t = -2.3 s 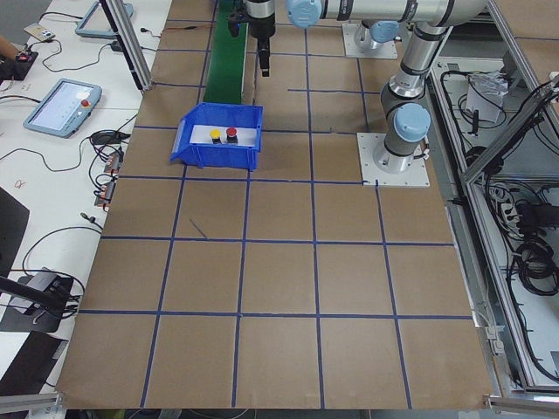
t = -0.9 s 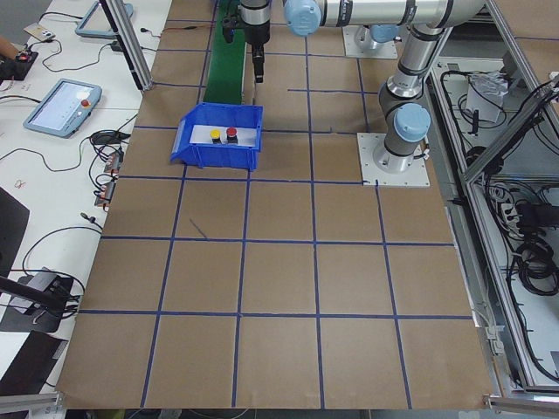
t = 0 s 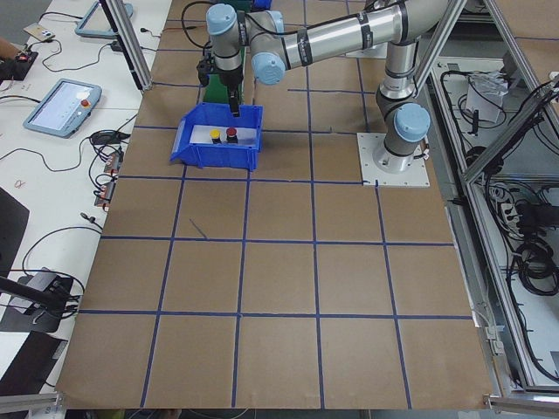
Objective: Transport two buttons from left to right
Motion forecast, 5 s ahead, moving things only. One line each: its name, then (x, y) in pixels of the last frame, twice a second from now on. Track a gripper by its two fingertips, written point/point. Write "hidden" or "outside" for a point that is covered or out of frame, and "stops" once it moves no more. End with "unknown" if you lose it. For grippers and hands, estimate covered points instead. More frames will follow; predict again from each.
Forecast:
red push button: (231, 135) (231, 135) (231, 135) (231, 135) (230, 136) (228, 127) (224, 105) (221, 83) (219, 87) (217, 94) (218, 93)
robot's left gripper: (237, 117)/(236, 99) (232, 134)/(231, 116) (233, 141)/(231, 124) (234, 144)/(232, 128) (233, 141)/(232, 133) (230, 132)/(229, 124) (230, 99)/(229, 92) (223, 81)/(223, 74) (218, 89)/(217, 82) (218, 98)/(217, 91) (219, 96)/(218, 89)

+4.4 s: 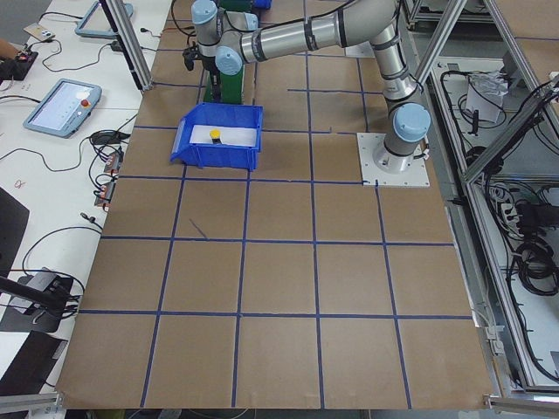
red push button: (217, 94) (218, 93) (218, 92) (219, 90) hidden hidden hidden hidden hidden hidden (221, 76)
yellow push button: (216, 136) (216, 136) (216, 136) (216, 136) (216, 136) (216, 136) (216, 136) (215, 137) (214, 137) (214, 118) (215, 100)
robot's left gripper: (218, 97)/(217, 91) (219, 97)/(218, 90) (220, 91)/(219, 74) (221, 85)/(219, 67) (217, 110)/(215, 91) (216, 134)/(212, 116) (221, 144)/(217, 127) (220, 145)/(217, 130) (216, 141)/(215, 134) (215, 130)/(213, 123) (218, 100)/(217, 93)

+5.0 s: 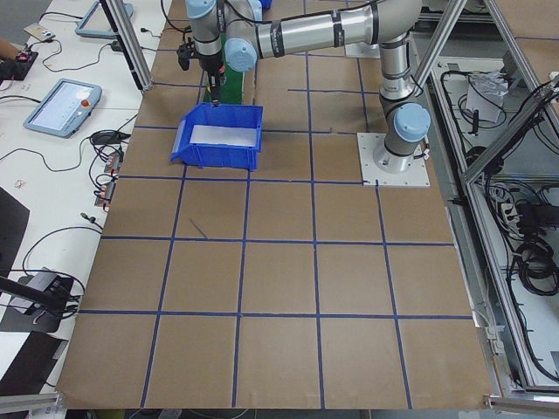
red push button: (221, 76) (221, 74) (221, 72) (221, 70) (222, 67) (222, 65) (222, 63) (222, 61) (222, 59) stops
yellow push button: (215, 100) (216, 97) (216, 95) (217, 93) (218, 92) (219, 90) (219, 89) (219, 87) (220, 85) stops
robot's left gripper: (218, 100)/(217, 93) (217, 86)/(217, 79) (217, 92)/(217, 86) (220, 97)/(220, 91) (221, 100)/(221, 89) (224, 87)/(225, 70) (250, 77)/(250, 59) (268, 78)/(268, 60) (270, 80)/(269, 63) (266, 80)/(264, 61) (265, 80)/(263, 62)

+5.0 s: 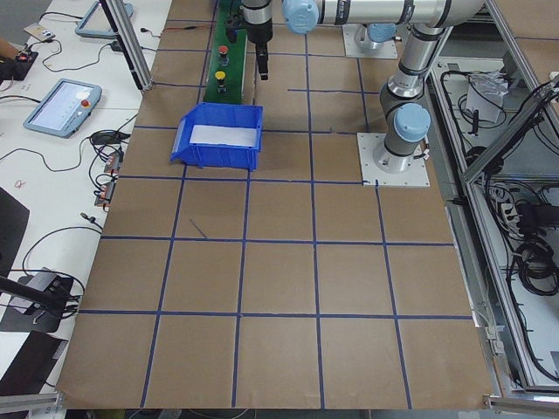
red push button: (224, 55) (224, 53) (224, 51) (224, 49) (224, 47) (224, 45) (224, 43) (225, 42) (225, 40) stops
yellow push button: (220, 80) (220, 78) (221, 76) (221, 74) (222, 72) (222, 70) (222, 68) (223, 66) (223, 64) stops

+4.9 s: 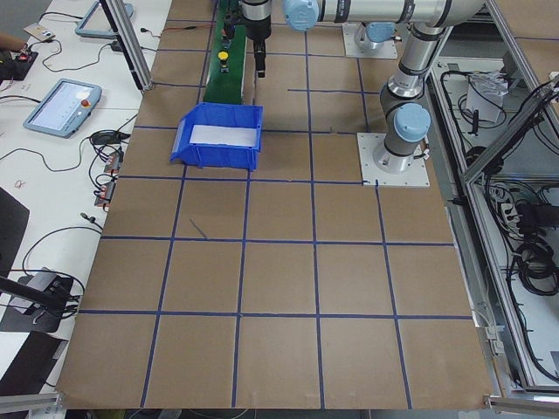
red push button: (225, 37) (226, 35) (226, 33) (226, 31) (226, 29) (226, 27) (226, 25) (227, 24) (227, 22) stops
yellow push button: (224, 60) (224, 58) (224, 57) (224, 55) (224, 52) (225, 51) (225, 49) (225, 47) (225, 45) stops
robot's right gripper: outside outside outside outside (239, 4)/(222, 2) (238, 8)/(220, 6) stops

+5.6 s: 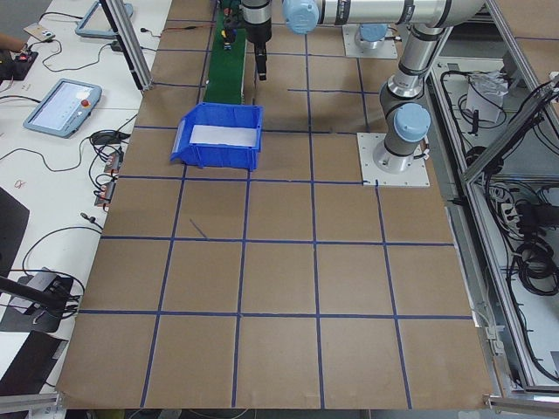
red push button: (227, 16) (227, 14) (228, 12) (228, 11) (227, 8) (226, 2) hidden hidden hidden hidden hidden
yellow push button: (226, 38) (226, 37) (226, 35) (226, 33) (227, 31) (227, 29) (227, 27) (227, 24) (227, 23) stops
robot's right gripper: (239, 12)/(220, 10) (235, 14)/(218, 12) (236, 15)/(218, 14) (236, 17)/(219, 16) (231, 16)/(223, 16) outside outside outside outside outside outside

